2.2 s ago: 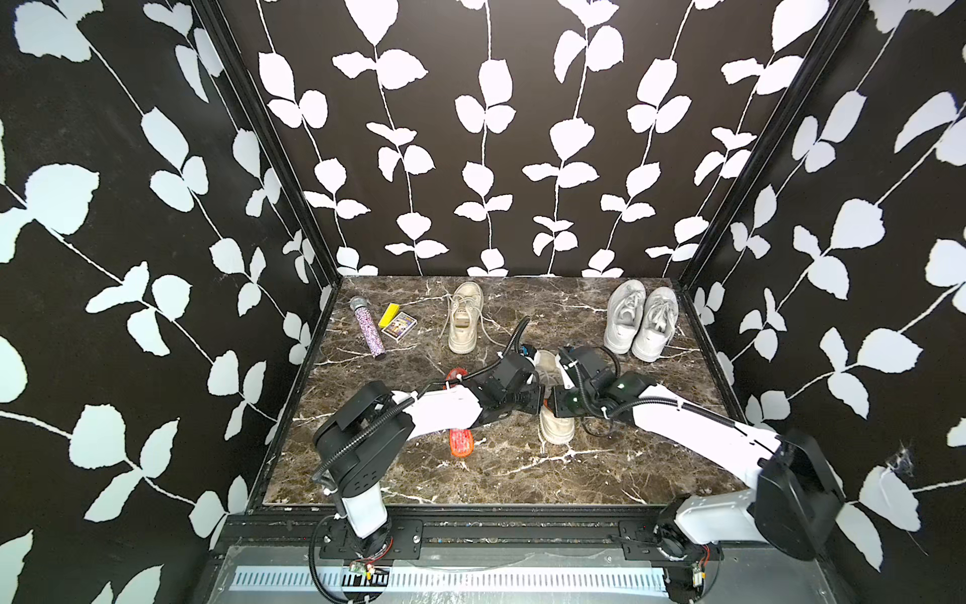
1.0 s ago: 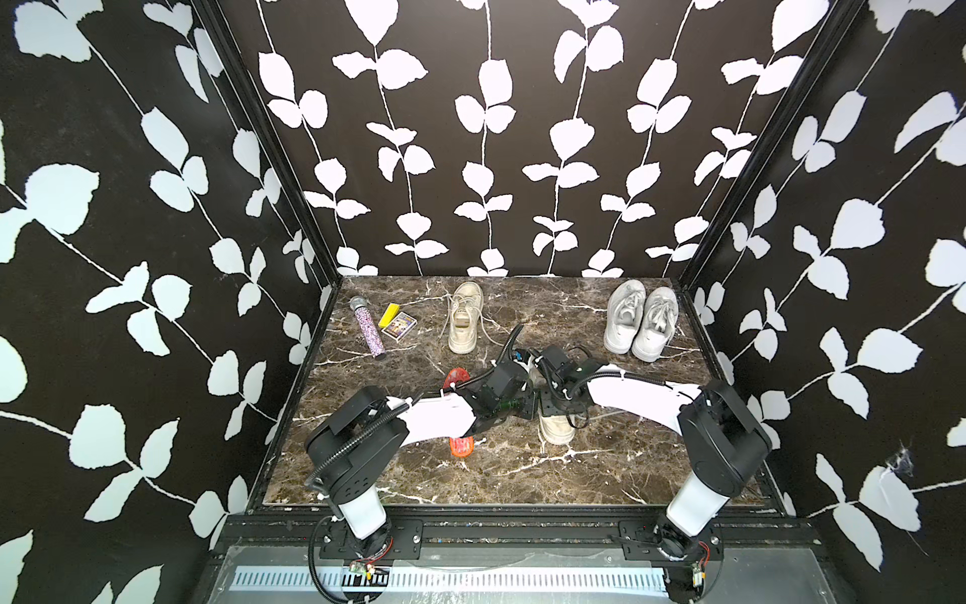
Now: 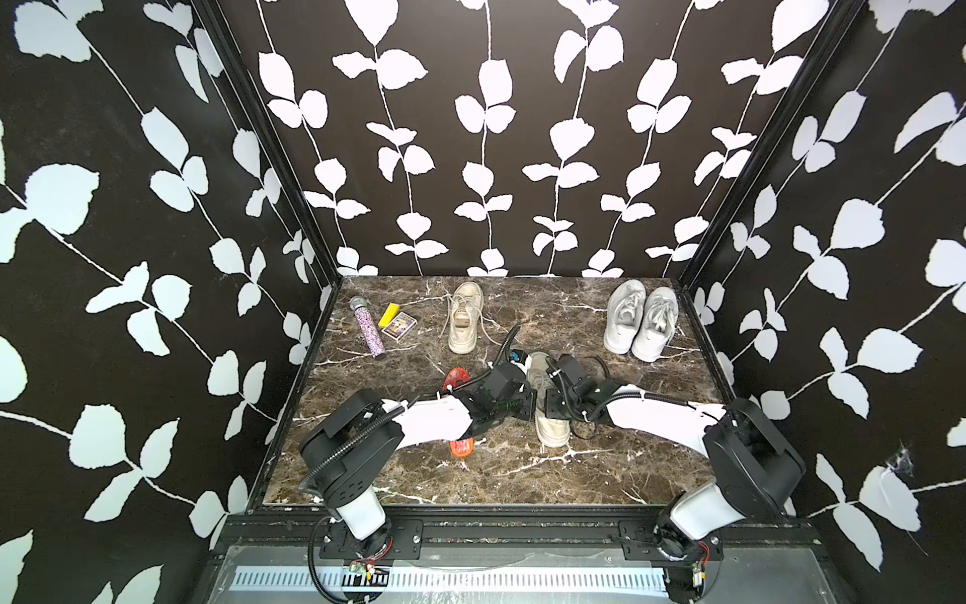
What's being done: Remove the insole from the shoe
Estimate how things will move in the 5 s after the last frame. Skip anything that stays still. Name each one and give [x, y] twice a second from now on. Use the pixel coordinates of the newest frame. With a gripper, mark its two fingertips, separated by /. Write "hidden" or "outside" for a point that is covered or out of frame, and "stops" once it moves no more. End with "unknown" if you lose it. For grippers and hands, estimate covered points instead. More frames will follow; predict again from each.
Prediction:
beige sneaker: [548, 399] [549, 399] [550, 398] [553, 395] [561, 397] [565, 396] [566, 392] [567, 387] [563, 383] [545, 375] [523, 347]
red-orange insole: hidden [548, 399] [548, 398] [551, 394] [557, 392] [562, 391] [562, 388] [563, 386] [561, 385] [549, 385] [543, 379]
left gripper: [534, 409]/[537, 403] [534, 409]/[537, 403] [534, 409]/[537, 403] [536, 406]/[539, 400] [543, 408]/[546, 402] [548, 408]/[551, 402] [546, 402]/[549, 396] [545, 395]/[548, 389] [540, 386]/[543, 381] [530, 378]/[535, 373] [520, 353]/[525, 349]
right gripper: [543, 411]/[543, 403] [545, 409]/[545, 403] [547, 406]/[547, 400] [549, 401]/[549, 395] [555, 398]/[555, 392] [561, 395]/[561, 389] [561, 393]/[561, 387] [560, 391]/[560, 385] [556, 391]/[556, 385] [542, 392]/[543, 388] [541, 390]/[543, 386]

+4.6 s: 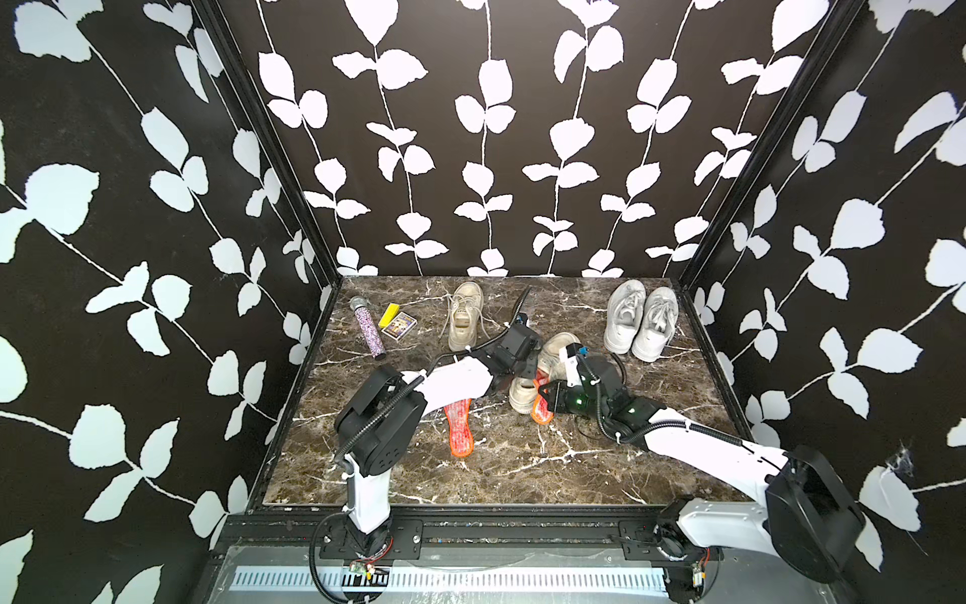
beige sneaker: [542, 373] [518, 340] [515, 313] stops
red-orange insole: [546, 385] [542, 378] [542, 389] [521, 398] [503, 400] [492, 402] stops
left gripper: [528, 376]/[533, 371] [518, 348]/[523, 343] [515, 316]/[519, 312] [503, 316]/[511, 312] [485, 326]/[497, 322] [471, 338]/[486, 334] [463, 353]/[478, 350] [457, 369]/[470, 365] [453, 387]/[460, 377] [453, 397]/[456, 384] [455, 397]/[458, 384]
right gripper: [539, 393]/[540, 388] [542, 390]/[543, 385] [540, 399]/[542, 395] [521, 409]/[522, 404] [502, 412]/[502, 405] [493, 414]/[492, 405] [498, 414]/[496, 400] [515, 403]/[514, 388] [576, 348]/[583, 342] [608, 319]/[620, 318] [607, 319]/[616, 319]

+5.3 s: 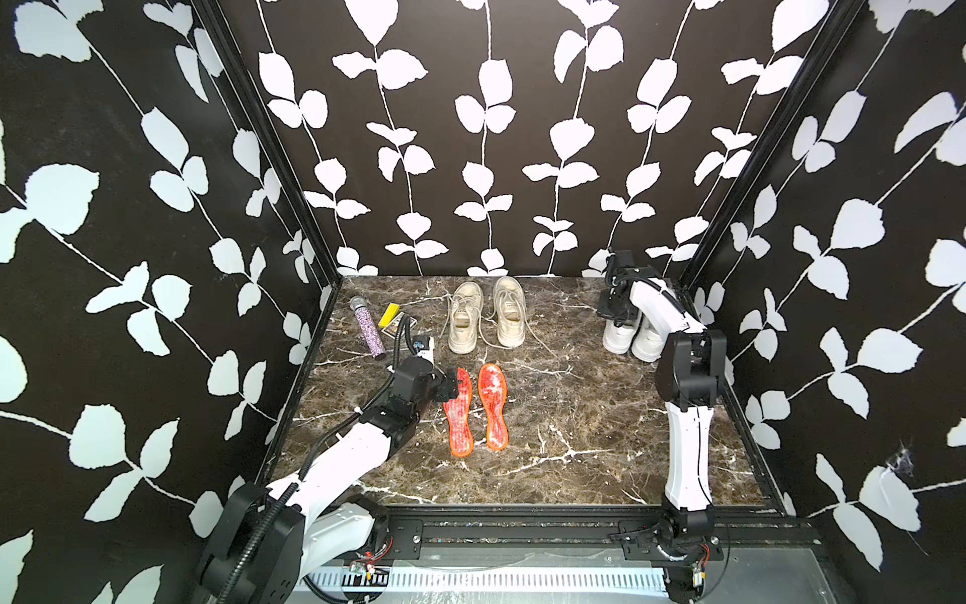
white sneaker: [622, 316] [601, 339] [584, 371] [566, 385] [549, 393] [541, 397] [542, 397] [543, 397] [543, 400] [555, 411] [555, 412]
left gripper: [456, 397]/[459, 384] [461, 394]/[463, 379] [465, 393]/[468, 377] [471, 393]/[474, 377] [479, 393]/[482, 375] [493, 397]/[497, 380] [512, 404]/[518, 391] [532, 412]/[539, 401] [536, 411]/[540, 403] [541, 415]/[546, 409] [542, 415]/[546, 409]
right gripper: [607, 320]/[613, 320] [587, 343]/[593, 343] [571, 376]/[577, 375] [556, 394]/[563, 391] [542, 403]/[549, 399] [541, 405]/[547, 398] [550, 399]/[553, 388] [559, 393]/[560, 378] [576, 394]/[576, 382] [567, 397]/[567, 386] [566, 398]/[566, 389]

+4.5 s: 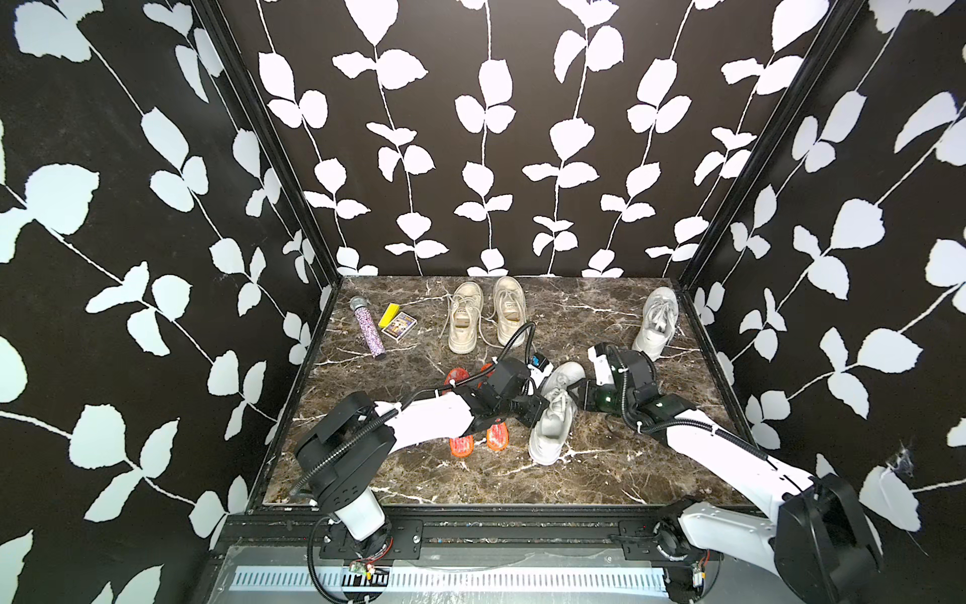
right gripper: [566, 397]/[566, 387] [566, 398]/[566, 389] [566, 399]/[566, 391] [563, 399]/[563, 393] [571, 396]/[571, 391] [578, 396]/[578, 390] [577, 396]/[577, 388] [570, 403]/[570, 396] [574, 402]/[574, 397] [599, 391]/[599, 387] [631, 377]/[632, 373]

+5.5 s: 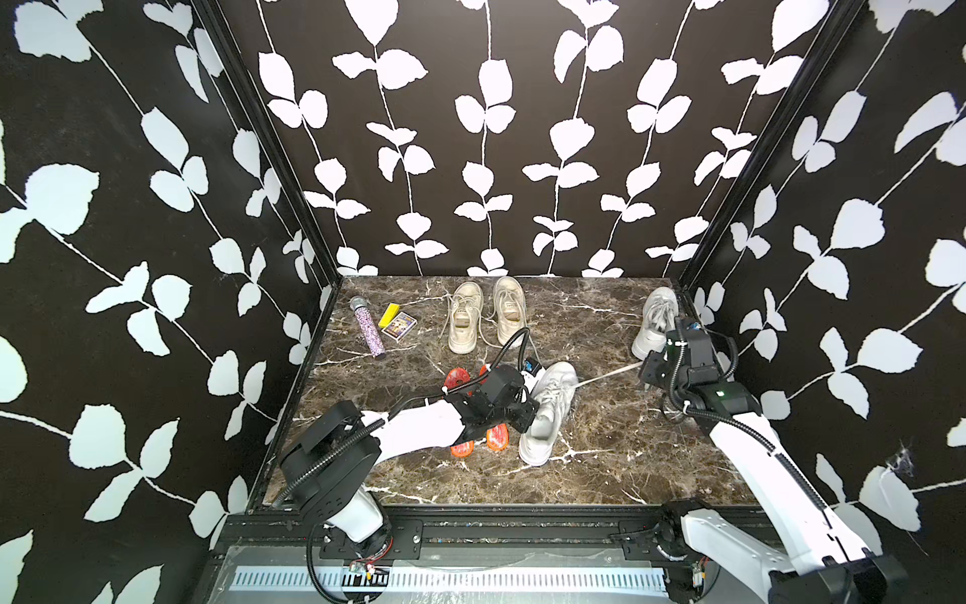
right gripper: [640, 365]/[642, 361] [618, 371]/[620, 360] [591, 389]/[591, 376] [572, 402]/[572, 390] [562, 403]/[562, 394] [563, 401]/[563, 396] [562, 401]/[562, 396] [562, 400]/[562, 396] [559, 400]/[559, 396] [566, 400]/[566, 396] [580, 394]/[580, 390]

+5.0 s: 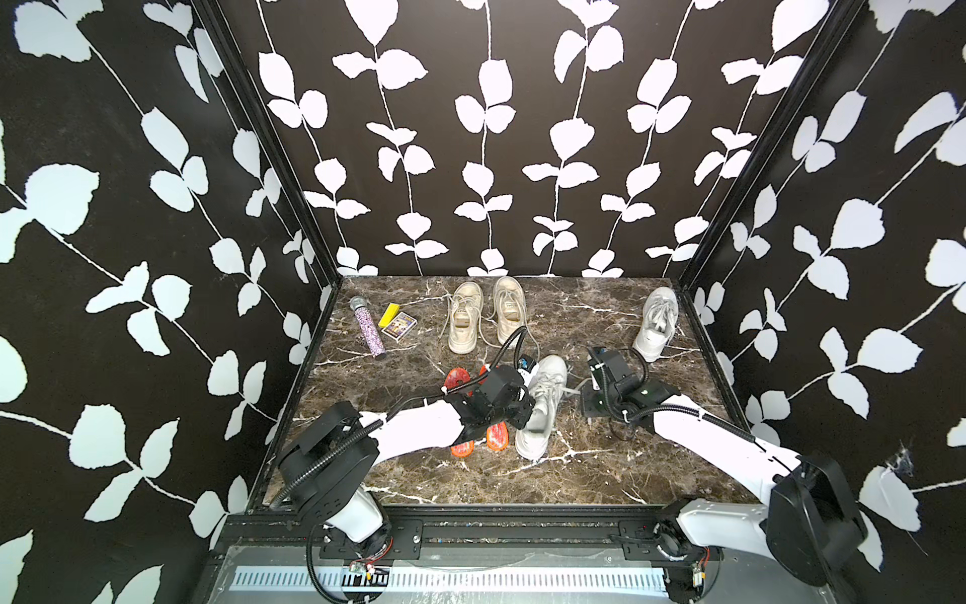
right gripper: [580, 394]/[580, 390] [620, 387]/[622, 382] [629, 387]/[631, 382] [607, 388]/[607, 374] [565, 399]/[563, 387] [559, 400]/[558, 391] [558, 397]/[558, 390] [557, 385]/[557, 380] [556, 358]/[556, 353] [562, 336]/[562, 330] [571, 328]/[571, 319]

